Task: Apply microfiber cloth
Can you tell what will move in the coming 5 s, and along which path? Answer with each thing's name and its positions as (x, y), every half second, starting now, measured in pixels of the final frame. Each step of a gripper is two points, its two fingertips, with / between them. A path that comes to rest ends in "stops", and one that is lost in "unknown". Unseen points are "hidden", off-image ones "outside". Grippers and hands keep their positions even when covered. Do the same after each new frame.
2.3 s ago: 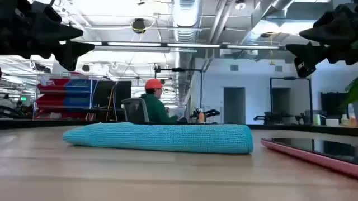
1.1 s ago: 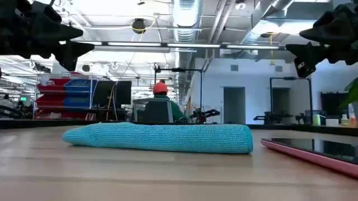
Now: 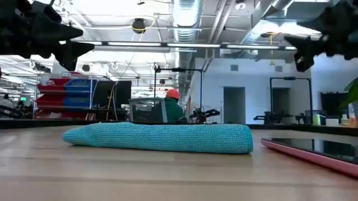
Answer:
turquoise microfiber cloth: (159, 138) (159, 138) (159, 138) (159, 138) (159, 138) (156, 135) (171, 122) (190, 124) (196, 130) stops
pink smartphone: (324, 153) (324, 153) (324, 153) (324, 153) (324, 153) (324, 153) (324, 153) (324, 153) (324, 153) (314, 158) (287, 156)
right gripper: (296, 23)/(284, 38) (305, 0)/(290, 11) (280, 0)/(271, 5) (232, 50)/(231, 50) (184, 99)/(190, 96) (147, 127)/(153, 126) (163, 114)/(168, 111) (179, 115)/(184, 113) (226, 99)/(233, 93) (288, 121)/(274, 122) (298, 138)/(284, 151)

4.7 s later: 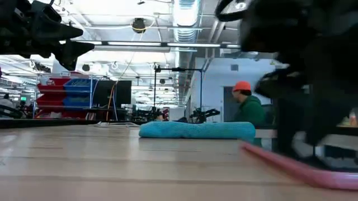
pink smartphone: (308, 161) (273, 154) (238, 146) (238, 146) (238, 146) (238, 146) (235, 140) (220, 111) (205, 81) (189, 60) (173, 71)
left gripper: (83, 31)/(95, 45) (83, 32)/(95, 46) (83, 32)/(95, 46) (89, 13)/(97, 32) (117, 11)/(123, 21) (105, 61)/(156, 88) (99, 96)/(180, 135) (115, 69)/(168, 99) (131, 43)/(156, 63) (140, 31)/(142, 42) (135, 67)/(131, 68)
right gripper: (310, 146)/(282, 153) (289, 132)/(285, 149) (267, 118)/(288, 145) (255, 130)/(271, 149) (255, 131)/(270, 148) (245, 124)/(266, 145) (234, 113)/(258, 138) (216, 92)/(234, 109) (199, 70)/(210, 80) (181, 57)/(187, 61) (165, 68)/(168, 71)

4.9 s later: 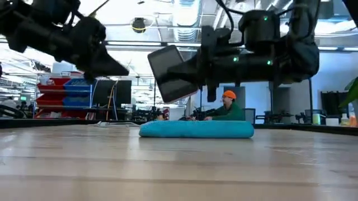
pink smartphone: (173, 74) (169, 60) (176, 60) (178, 73) (177, 79) (178, 84) (179, 89) (175, 80) stops
left gripper: (129, 73)/(124, 71) (162, 46)/(157, 56) (178, 47)/(172, 49) (186, 62)/(178, 61) (189, 68)/(180, 67) (155, 44)/(149, 37) outside outside outside outside outside
right gripper: (166, 71)/(169, 74) (161, 55)/(167, 58) (171, 58)/(176, 59) (187, 48)/(191, 52) (184, 50)/(190, 53) (179, 59)/(186, 61) (180, 65)/(187, 66) (178, 57)/(185, 59) (176, 52)/(183, 54) stops

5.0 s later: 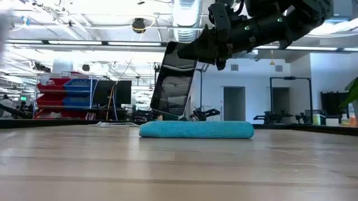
pink smartphone: (175, 79) (177, 83) (178, 85) stops
clear spray bottle: (1, 25) (51, 50) (67, 56) (91, 59) (91, 59) (91, 59) (96, 56) (101, 54) (111, 52) (130, 51) (148, 51)
left gripper: outside outside outside outside outside outside (80, 20)/(88, 8) (82, 16)/(92, 5) (99, 12)/(110, 3) (117, 8)/(128, 1) (133, 4)/(144, 0)
right gripper: (177, 54)/(184, 56) (179, 58)/(185, 60) (179, 60)/(186, 62) (179, 60)/(186, 62) (180, 61)/(186, 63) (180, 62)/(187, 64) (180, 61)/(187, 64) stops

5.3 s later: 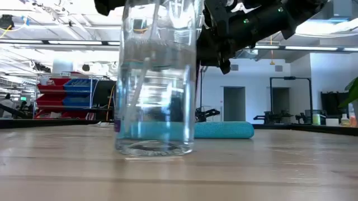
pink smartphone: (178, 86) (179, 77) (176, 37) (177, 31) (178, 35) (180, 53) (185, 66) stops
clear spray bottle: (159, 50) (166, 49) (168, 48) (164, 47) (146, 46) (88, 47) (63, 46) (96, 54) (109, 61) (111, 61) (114, 61)
left gripper: (143, 3)/(154, 0) outside outside outside outside outside outside outside (106, 6)/(120, 3) stops
right gripper: (178, 60)/(185, 61) (179, 50)/(186, 51) (175, 11)/(182, 13) (175, 4)/(182, 6) (175, 8)/(182, 10) (177, 27)/(184, 29) (182, 41)/(189, 42) stops

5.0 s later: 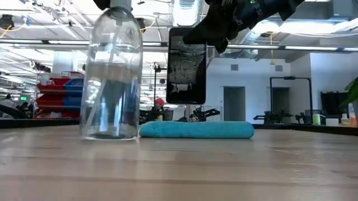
pink smartphone: (187, 66) (187, 66) (187, 65) (187, 65) (188, 68) (194, 84) (197, 92) (197, 97) stops
clear spray bottle: (114, 61) (123, 63) (123, 63) (111, 63) (83, 65) (86, 76) (79, 77) stops
left gripper: (106, 7)/(120, 1) outside outside outside (98, 15)/(94, 12) (94, 29)/(91, 23) (99, 16)/(98, 4) outside outside (134, 101)/(128, 96) (107, 119)/(104, 114)
right gripper: (183, 40)/(190, 41) (183, 39)/(189, 41) (182, 39)/(189, 41) (183, 38)/(190, 40) (184, 42)/(191, 44) (188, 60)/(195, 60) (192, 69)/(198, 69) (191, 74)/(197, 74) (195, 75)/(201, 75) stops

